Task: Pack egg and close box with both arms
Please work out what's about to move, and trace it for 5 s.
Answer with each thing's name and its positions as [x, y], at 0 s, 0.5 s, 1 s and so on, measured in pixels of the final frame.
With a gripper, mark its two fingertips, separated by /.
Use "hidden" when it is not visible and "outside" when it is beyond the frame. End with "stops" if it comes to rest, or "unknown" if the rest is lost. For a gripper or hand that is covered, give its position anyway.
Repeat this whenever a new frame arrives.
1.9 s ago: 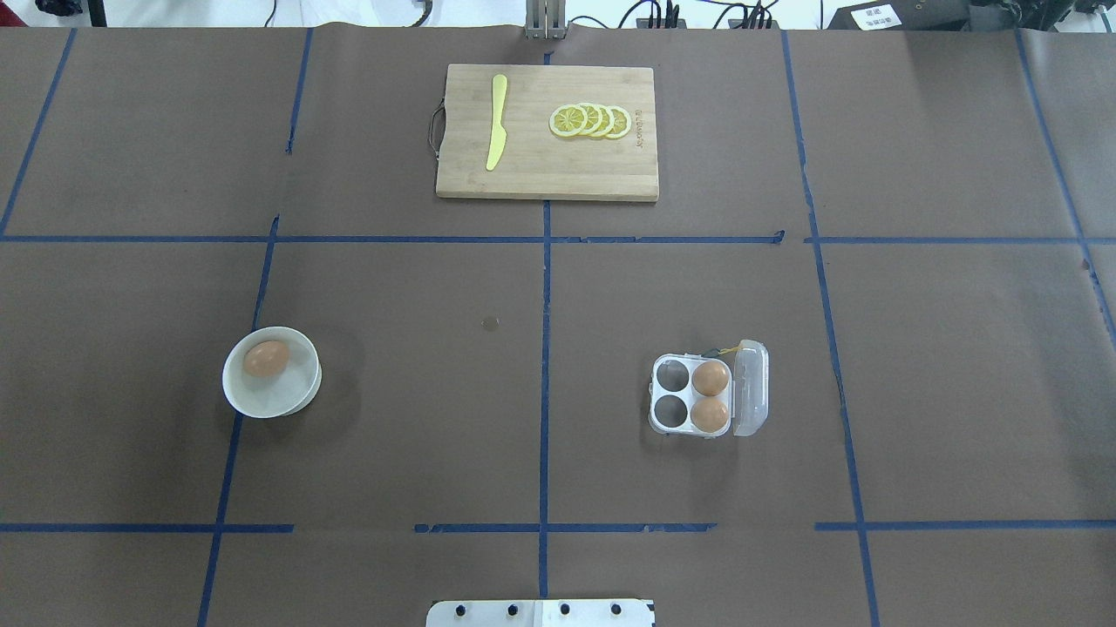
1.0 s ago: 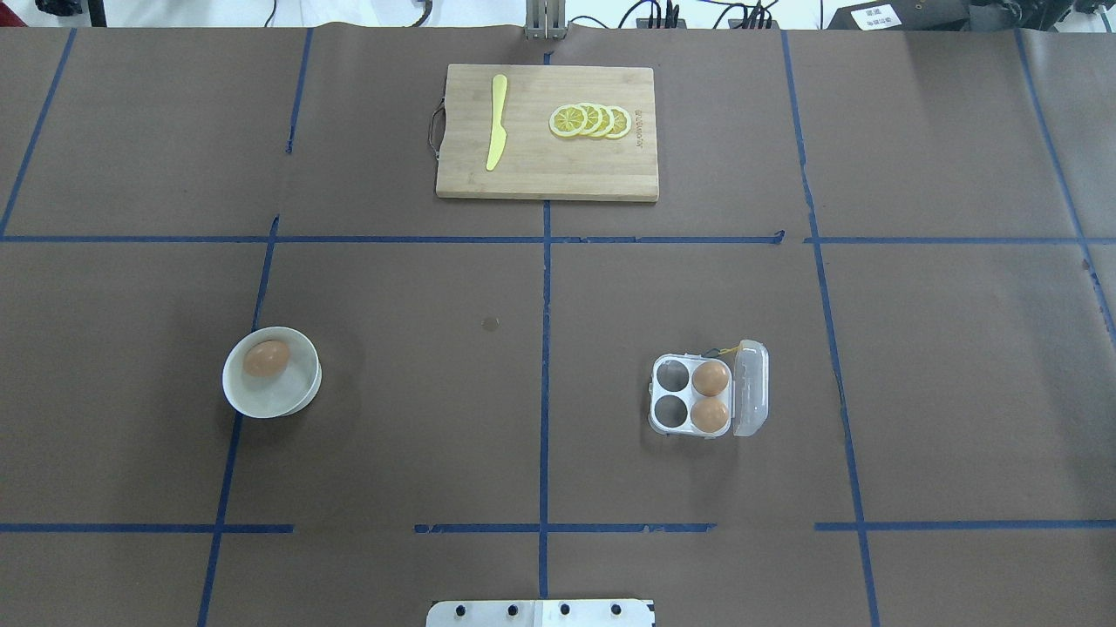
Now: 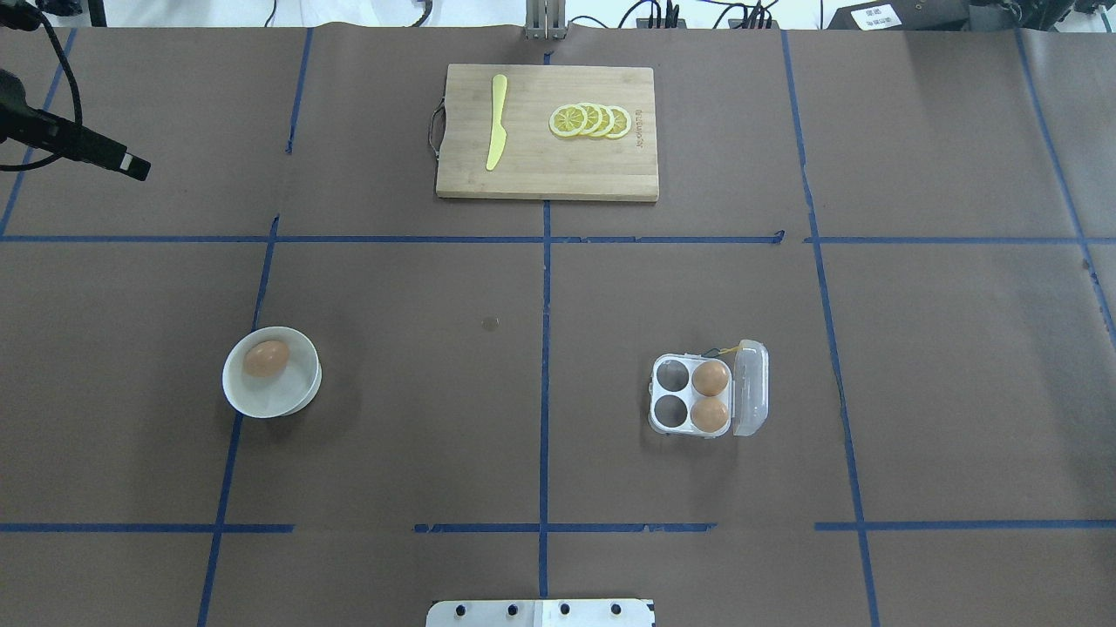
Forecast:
robot's left gripper: [94, 157]/[146, 174] [147, 220]/[206, 236] [207, 273]/[265, 295] [230, 314]/[284, 337] [234, 332]/[284, 353] [244, 342]/[290, 362] [246, 347]/[290, 366] [249, 356]/[293, 376] [250, 362]/[294, 382] [254, 363]/[297, 383] [263, 359]/[306, 379]

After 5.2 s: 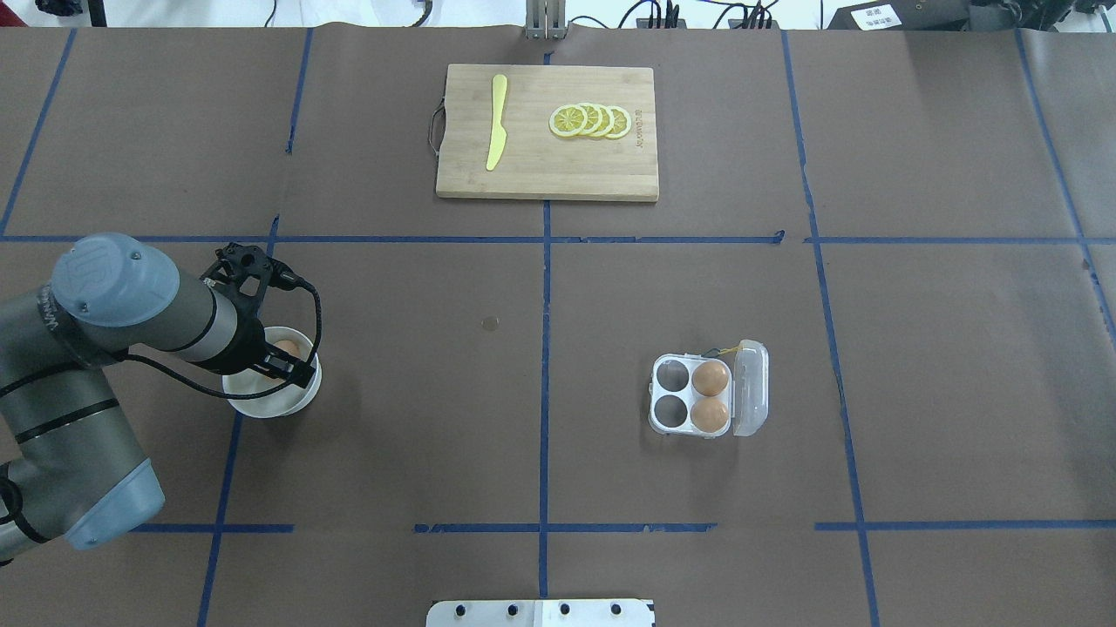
brown egg: [284, 355] [289, 355] [288, 355] [289, 355] [285, 352] [277, 351] [270, 351] [278, 348] [368, 336] [459, 324] [555, 328]
robot's left gripper: [263, 360]/[305, 379] [263, 362]/[301, 379] [268, 364]/[298, 377] [271, 363]/[298, 376] [268, 361]/[295, 373] [260, 363]/[288, 376] [242, 372]/[270, 385] [249, 350]/[278, 364] [302, 294]/[333, 305] [440, 305]/[474, 308] [544, 335]/[576, 335]

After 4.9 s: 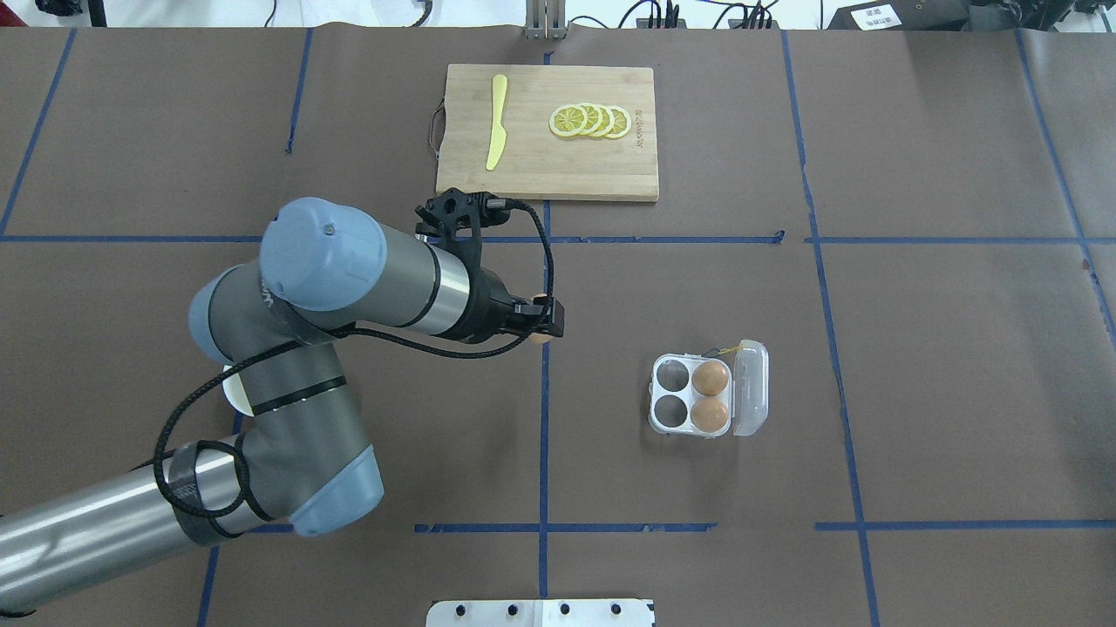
brown egg: [541, 324] [635, 353] [674, 360] [680, 366] stops
robot's left gripper: [529, 329]/[561, 329] [620, 369]/[655, 368] [663, 375]/[698, 375] [667, 381]/[701, 382] [663, 383]/[699, 385] [654, 386]/[705, 390] [646, 370]/[711, 376] [618, 325]/[687, 330] [525, 279]/[596, 289] [421, 217]/[494, 227] [330, 149]/[405, 165]
robot's right gripper: outside outside outside outside outside outside outside outside outside [1018, 276]/[1081, 285] [923, 327]/[976, 334]

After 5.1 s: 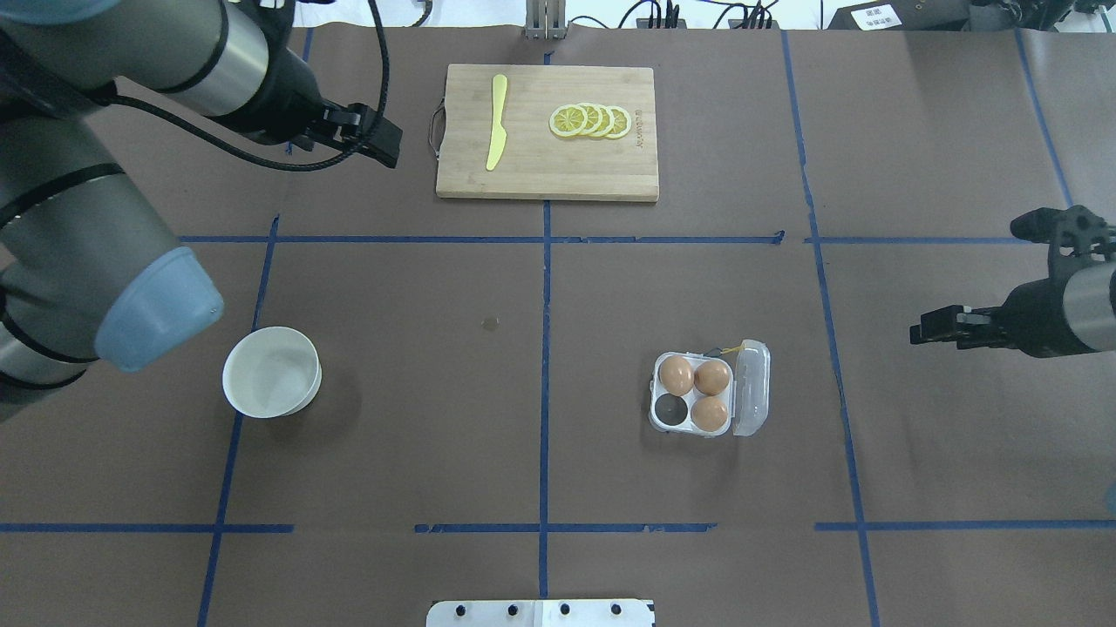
robot's left gripper: [315, 142]/[390, 158] [264, 110]/[341, 133] [262, 105]/[339, 128] [260, 104]/[338, 127] [254, 100]/[331, 122] [194, 103]/[273, 123] [21, 84]/[99, 119] outside outside outside outside
robot's right gripper: [909, 336]/[957, 341] [808, 392]/[812, 393] [773, 394]/[773, 394] [725, 378]/[725, 378] [634, 368]/[634, 368] [580, 362]/[580, 362] [563, 319]/[606, 326] [646, 253]/[722, 262] [861, 211]/[936, 199] [1092, 187]/outside outside

